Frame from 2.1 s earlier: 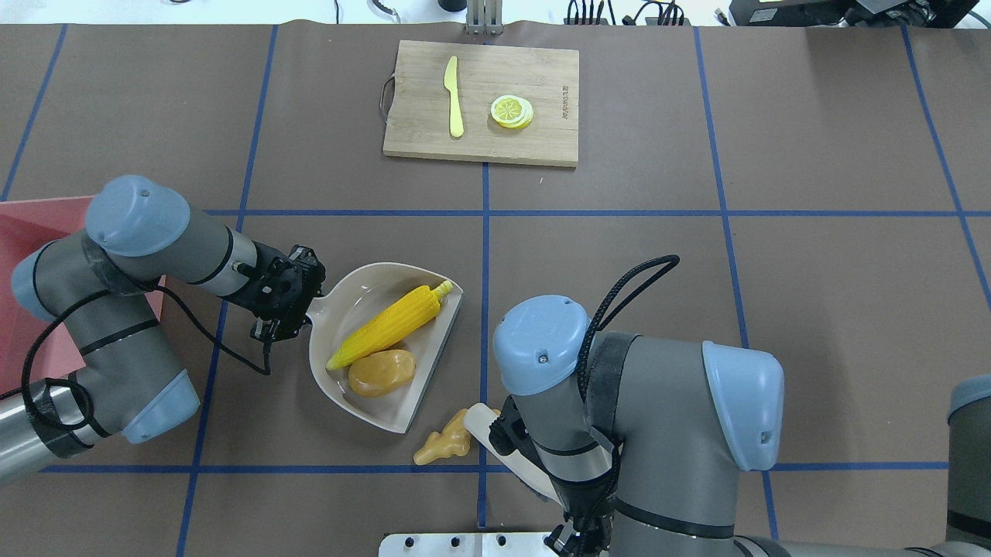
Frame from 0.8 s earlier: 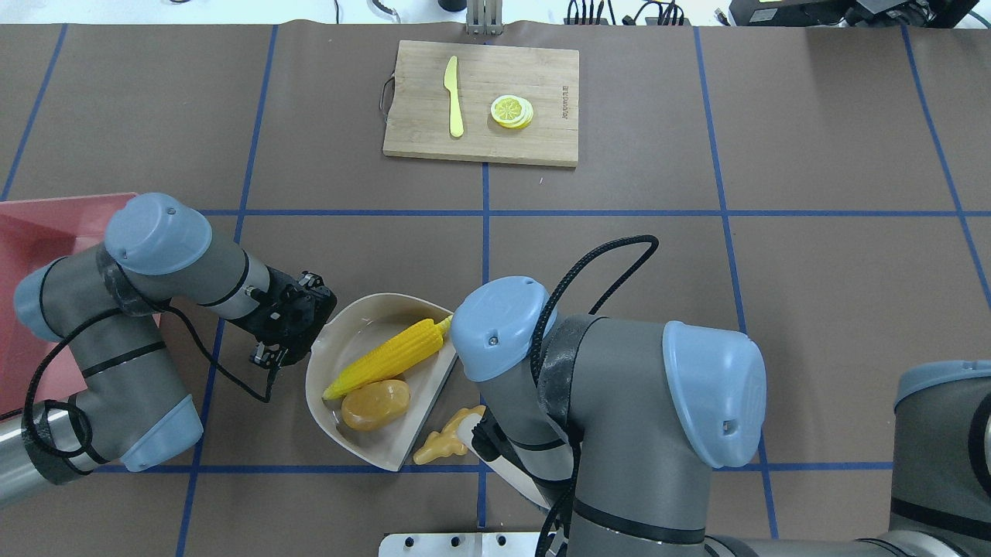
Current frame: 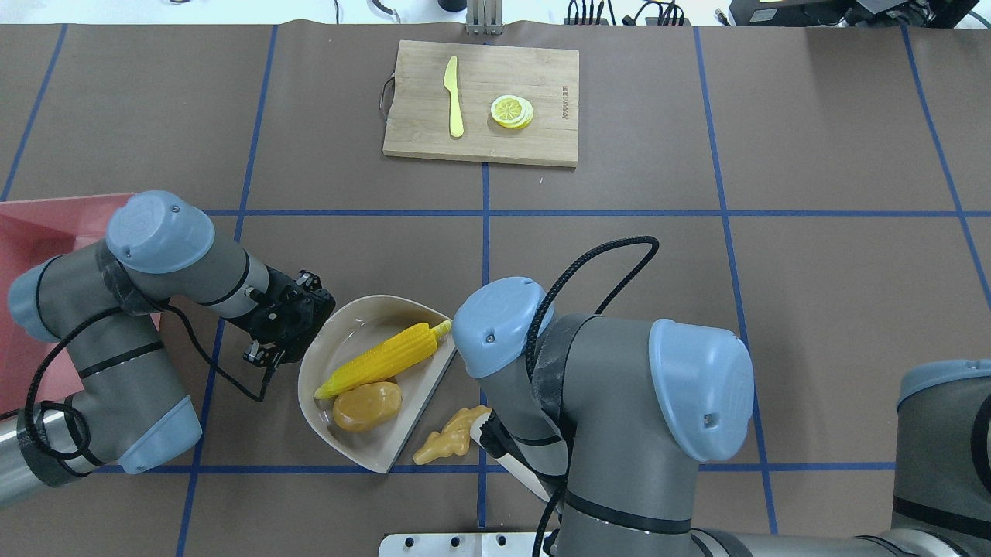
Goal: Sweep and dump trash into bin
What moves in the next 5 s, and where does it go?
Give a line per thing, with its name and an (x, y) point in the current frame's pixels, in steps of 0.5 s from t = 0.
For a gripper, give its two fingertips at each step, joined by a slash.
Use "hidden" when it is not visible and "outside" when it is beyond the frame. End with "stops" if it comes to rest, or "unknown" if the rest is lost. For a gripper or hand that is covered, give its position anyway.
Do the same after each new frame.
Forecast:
white brush with black bristles: (525, 473) (523, 485) (516, 490) (505, 489) (486, 477) (449, 460) hidden hidden (535, 424) (522, 426) (503, 421)
tan ginger root: (451, 436) (451, 436) (450, 436) (446, 433) (439, 419) hidden hidden hidden (444, 398) (443, 400) (430, 394)
robot's right gripper: outside/(638, 552) outside outside outside/(615, 554) outside/(592, 540) (529, 531)/(543, 513) (486, 498)/(501, 481) (557, 499)/(574, 480) (628, 499)/(642, 480) (610, 495)/(622, 477) (560, 481)/(574, 464)

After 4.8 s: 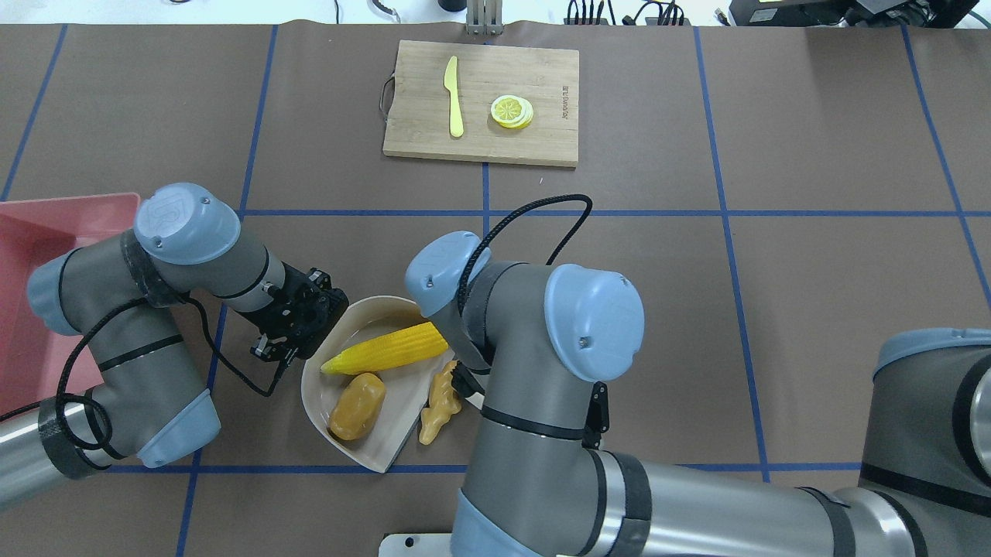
white dustpan: (361, 370) (362, 370) (362, 370) (362, 370) (364, 371) (367, 373) (379, 376) (398, 356) (401, 320) (334, 274) (194, 228)
white brush with black bristles: (503, 421) hidden hidden hidden hidden (727, 277) (844, 238) (917, 203) (985, 235) (989, 289) (989, 307)
yellow corn cob: (390, 348) (389, 345) (389, 344) (389, 342) (391, 343) (397, 347) (407, 349) (426, 325) (426, 286) (356, 241) (222, 198)
brown potato: (358, 407) (354, 401) (354, 401) (355, 401) (357, 403) (360, 407) (371, 411) (398, 393) (407, 360) (345, 318) (222, 275)
tan ginger root: (443, 401) (405, 382) hidden hidden (409, 384) (417, 387) (430, 388) (457, 361) (463, 319) (397, 270) (269, 223)
robot's left gripper: (323, 338)/(323, 339) (324, 334)/(324, 335) (324, 333)/(324, 334) (325, 334)/(325, 335) (326, 334)/(325, 335) (329, 341)/(328, 342) (337, 347)/(337, 348) (357, 337)/(357, 338) (356, 309)/(355, 310) (291, 276)/(290, 277) (158, 242)/(158, 243)
robot's right gripper: (586, 488)/(598, 471) (528, 474)/(541, 457) (497, 460)/(512, 443) (519, 451)/(535, 433) (647, 416)/(662, 398) (816, 349)/(834, 335) (905, 311)/(925, 303) (962, 275)/(984, 269) outside outside outside

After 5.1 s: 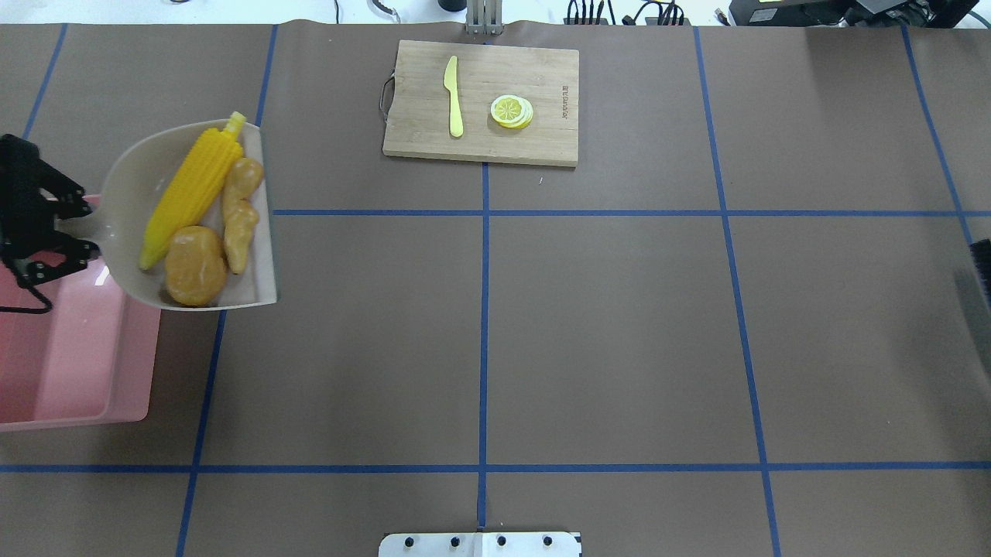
white dustpan: (164, 218) (65, 231) (0, 240) hidden hidden (0, 185) (109, 178) (237, 207) (334, 248) (367, 279) (383, 288)
yellow corn cob: (194, 189) (77, 204) (0, 213) hidden (88, 278) (34, 309) (19, 314) stops
brown potato: (195, 266) (77, 277) (0, 285) hidden (56, 363) (94, 374) (103, 369) hidden hidden hidden (101, 370)
tan ginger root: (242, 213) (102, 227) (11, 235) hidden (99, 260) (105, 246) (105, 246) (105, 246) (105, 246) hidden hidden
robot's left gripper: (126, 238)/(126, 240) outside outside outside outside outside (36, 172)/(36, 173) (216, 214)/(216, 215) (289, 253)/(289, 254) (329, 283)/(328, 284) (351, 294)/(350, 295)

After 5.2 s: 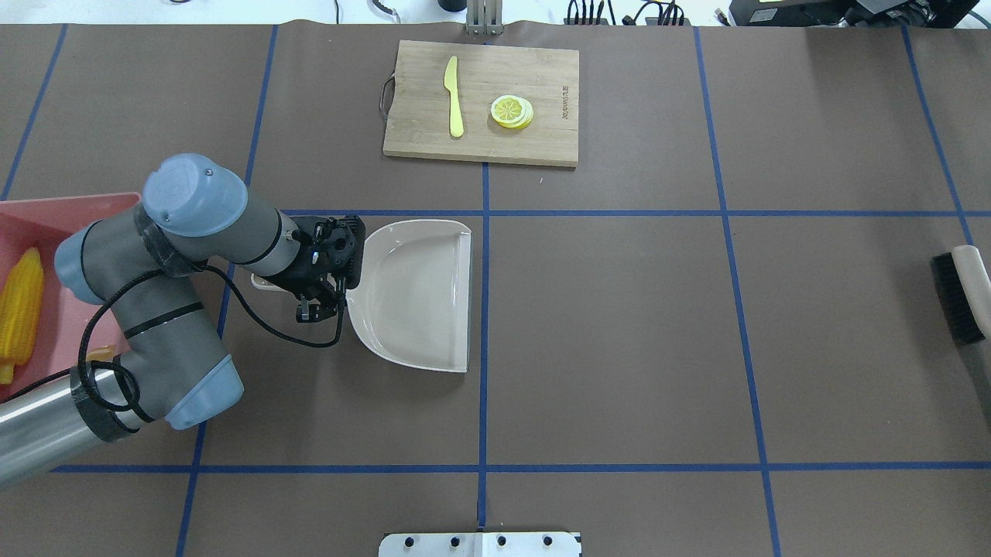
robot's left gripper: (350, 294)/(350, 295) (351, 295)/(351, 295) (359, 286)/(359, 288) (359, 281)/(358, 290) (341, 250)/(334, 306) (283, 201)/(283, 262) (179, 118)/(196, 181) outside/(21, 162) outside outside outside

